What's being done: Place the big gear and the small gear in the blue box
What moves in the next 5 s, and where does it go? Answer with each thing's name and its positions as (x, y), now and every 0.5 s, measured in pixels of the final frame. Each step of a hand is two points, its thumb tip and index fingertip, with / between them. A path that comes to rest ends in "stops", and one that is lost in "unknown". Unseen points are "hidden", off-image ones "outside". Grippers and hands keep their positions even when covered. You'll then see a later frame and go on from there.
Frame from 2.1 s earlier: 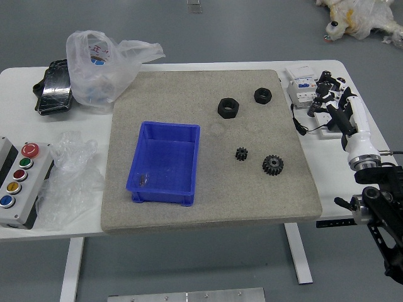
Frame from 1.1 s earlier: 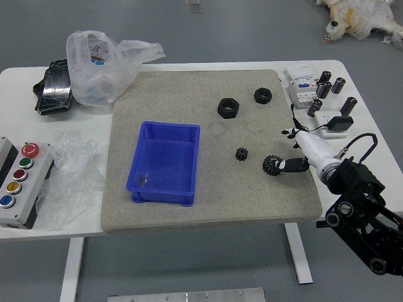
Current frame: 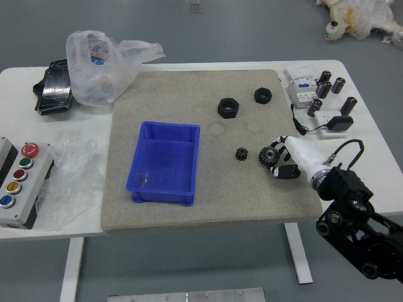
big black gear: (269, 157) (225, 137) (186, 137) (183, 143) (190, 153) stops
small black gear: (241, 154) hidden (230, 152) (230, 152) (231, 152) (231, 152) (231, 153) (233, 155) (235, 158) (237, 163) (238, 164)
blue box: (164, 163) (164, 163) (164, 163) (166, 163) (179, 162) stops
right robot hand: (270, 169)/(271, 147) (227, 149)/(225, 126) (192, 150)/(184, 124) (190, 152)/(178, 127) (197, 146)/(188, 115) (228, 140)/(225, 106) (223, 163)/(219, 131) (223, 167)/(221, 145) (232, 156)/(227, 151) (239, 136)/(232, 132) (237, 155)/(241, 121)

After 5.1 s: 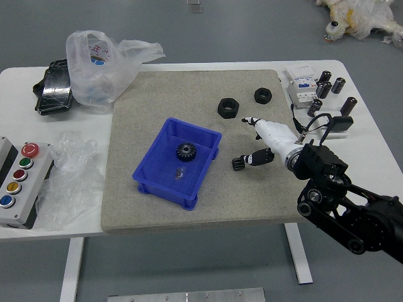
big black gear: (186, 152) (186, 152) (186, 152) (183, 152) (183, 152) (183, 152) (183, 152) (182, 152) (169, 151) (150, 150) (149, 150)
small black gear: (238, 164) (238, 164) (238, 164) (235, 165) (235, 165) (235, 165) (235, 165) (235, 165) (236, 164) (225, 147) (187, 129)
blue box: (178, 163) (178, 163) (178, 163) (174, 163) (173, 163) (173, 163) (173, 163) (173, 163) (161, 163) (144, 163) (142, 164)
right robot hand: (236, 160)/(242, 120) (238, 171)/(240, 135) (241, 174)/(241, 156) (240, 171)/(237, 159) (245, 161)/(242, 150) (240, 163)/(235, 145) (234, 167)/(228, 144) (234, 170)/(229, 149) (233, 173)/(228, 158) (222, 155)/(217, 147) (185, 139)/(178, 129)
human hand on the left: outside outside outside outside outside outside outside (118, 36)/(116, 46) (158, 118)/(155, 125) (92, 73)/(88, 81) (76, 1)/(71, 9)

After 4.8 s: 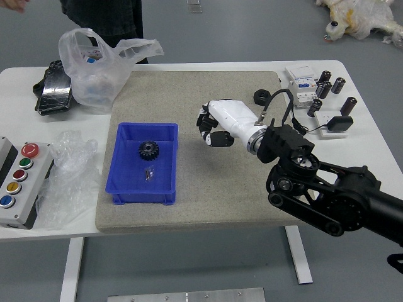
small black gear: (206, 125) (159, 136) (130, 157) (133, 155) stops
right robot hand: (204, 134)/(198, 124) (156, 147)/(149, 136) (166, 129)/(158, 102) (225, 100)/(227, 71) (307, 90)/(295, 67) (381, 64)/(338, 62) (387, 58)/(351, 54) (390, 59)/(358, 54) (390, 57)/(357, 52) (390, 58)/(353, 53) (388, 59)/(349, 54)
human hand on the left: (28, 1)/(23, 10) (148, 1)/(143, 7) (65, 18)/(60, 28) outside outside outside outside outside outside outside outside

